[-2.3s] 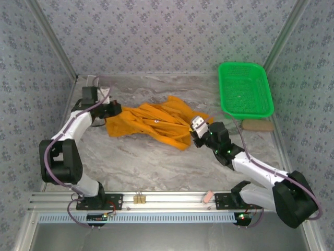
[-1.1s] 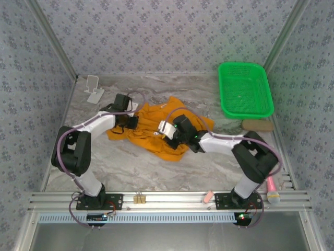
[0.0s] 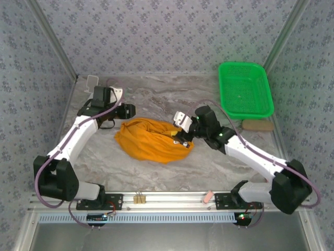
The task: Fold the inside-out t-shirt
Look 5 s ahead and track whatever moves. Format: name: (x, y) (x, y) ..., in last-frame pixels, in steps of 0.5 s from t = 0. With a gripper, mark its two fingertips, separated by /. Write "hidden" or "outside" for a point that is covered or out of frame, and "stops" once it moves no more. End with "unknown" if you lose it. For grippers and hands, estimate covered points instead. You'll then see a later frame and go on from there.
orange t-shirt: (153, 140) (155, 126) (157, 111) (160, 129) (163, 142) (162, 135) (160, 136) (158, 131) (156, 125) (157, 123) (159, 124)
robot's left gripper: (128, 111)/(135, 111) (145, 128)/(148, 129) (136, 91)/(136, 91) (135, 128)/(140, 126) (140, 130)/(147, 131) (139, 108)/(139, 108) (136, 126)/(141, 122) (153, 126)/(161, 127) (145, 103)/(145, 103) (136, 136)/(142, 134) (139, 142)/(150, 144)
robot's right gripper: (172, 133)/(176, 122) (164, 140)/(164, 140) (165, 119)/(165, 119) (170, 148)/(171, 139) (161, 148)/(162, 143) (176, 118)/(176, 118) (183, 142)/(187, 135) (173, 141)/(175, 135) (180, 113)/(180, 112) (182, 135)/(188, 129) (168, 150)/(175, 146)

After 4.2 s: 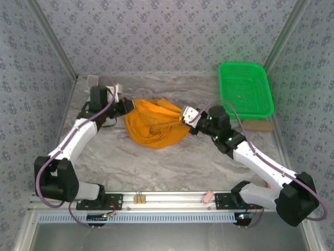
orange t-shirt: (156, 123) (158, 124) (160, 125) (161, 125) (161, 124) (161, 124) (161, 124) (161, 125) (166, 127) (173, 130) (173, 130)
robot's left gripper: (134, 105)/(134, 105) (137, 133)/(145, 133) (139, 139)/(150, 141) (145, 135)/(151, 136) (145, 135)/(154, 137) (150, 134)/(154, 135) (148, 135)/(158, 136) (150, 136)/(152, 137) (152, 129)/(155, 129) (151, 138)/(158, 140) (159, 133)/(165, 141)
robot's right gripper: (180, 116)/(181, 114) (178, 133)/(186, 129) (171, 148)/(175, 147) (186, 137)/(193, 137) (177, 139)/(185, 140) (182, 137)/(182, 137) (176, 141)/(182, 141) (178, 136)/(178, 136) (183, 129)/(184, 129) (183, 141)/(187, 141) (187, 136)/(195, 136)

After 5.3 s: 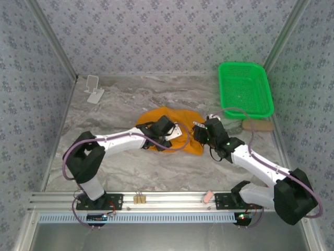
orange t-shirt: (172, 130) (169, 128) (170, 129) (171, 129) (171, 129) (172, 129) (171, 129) (169, 128) (168, 128) (175, 125) (179, 133)
robot's left gripper: (163, 134)/(167, 143) (163, 133)/(164, 134) (161, 130)/(161, 130) (160, 135)/(162, 137) (158, 139)/(159, 140) (159, 137)/(159, 137) (161, 126)/(161, 127) (165, 120)/(165, 120) (160, 115)/(160, 115) (153, 89)/(153, 89) (155, 104)/(155, 104)
robot's right gripper: (197, 132)/(206, 133) (199, 130)/(208, 132) (191, 138)/(200, 139) (182, 142)/(185, 141) (183, 130)/(183, 130) (178, 135)/(185, 134) (177, 142)/(185, 145) (179, 142)/(186, 146) (185, 143)/(185, 144) (194, 96)/(194, 96) (197, 127)/(197, 127)

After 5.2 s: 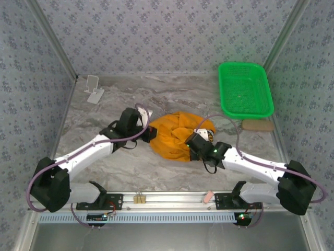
orange t-shirt: (181, 136) (182, 136) (182, 136) (179, 137) (173, 81) (178, 83) (183, 109) (176, 76) (172, 77) (179, 95) (171, 71)
robot's left gripper: (157, 131)/(157, 131) (150, 136)/(157, 137) (148, 138)/(156, 139) (153, 123)/(153, 123) (142, 42)/(142, 42) (138, 70)/(138, 70) (140, 50)/(140, 50) (142, 26)/(142, 26) (129, 55)/(129, 55) (136, 42)/(136, 42) (135, 15)/(135, 15)
robot's right gripper: (197, 149)/(197, 149) (192, 149)/(199, 148) (192, 147)/(200, 147) (198, 129)/(198, 129) (204, 46)/(204, 46) (213, 63)/(214, 63) (214, 47)/(214, 47) (206, 31)/(206, 31) (206, 54)/(206, 54) (207, 37)/(207, 37) (206, 19)/(206, 19)

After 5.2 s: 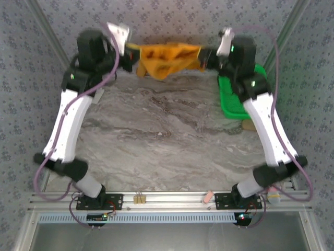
orange t-shirt: (166, 59) (172, 108) (173, 109) (174, 111) (175, 112) (175, 116) (175, 120) stops
robot's left gripper: (140, 49)/(140, 49) (133, 134)/(145, 137) (149, 120)/(159, 120) (156, 135)/(156, 135) (154, 138)/(162, 137) (163, 124)/(169, 122) (157, 134)/(158, 134) (156, 141)/(162, 142) (160, 137)/(164, 139) (166, 134)/(166, 134) (159, 129)/(160, 129)
robot's right gripper: (200, 51)/(200, 51) (202, 154)/(211, 155) (177, 122)/(185, 121) (177, 131)/(177, 131) (190, 139)/(191, 139) (181, 123)/(189, 123) (186, 120)/(186, 120) (186, 132)/(193, 131) (173, 137)/(178, 135) (171, 138)/(176, 134) (173, 132)/(173, 132)

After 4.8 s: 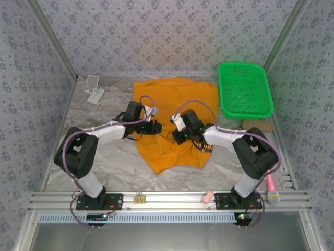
robot's left gripper: (163, 130)/(163, 130) (156, 133)/(159, 132) (155, 136)/(161, 135) (165, 144)/(165, 144) (159, 141)/(161, 140) (159, 141)/(163, 140) (162, 136)/(168, 136) (161, 118)/(161, 118) (154, 127)/(158, 126) (162, 153)/(167, 153) (167, 151)/(167, 151)
robot's right gripper: (174, 134)/(174, 134) (172, 154)/(173, 153) (171, 140)/(176, 135) (170, 146)/(170, 146) (176, 157)/(178, 155) (174, 153)/(177, 145) (171, 152)/(171, 152) (167, 146)/(167, 146) (174, 173)/(172, 167) (174, 159)/(175, 150) (171, 157)/(172, 155)

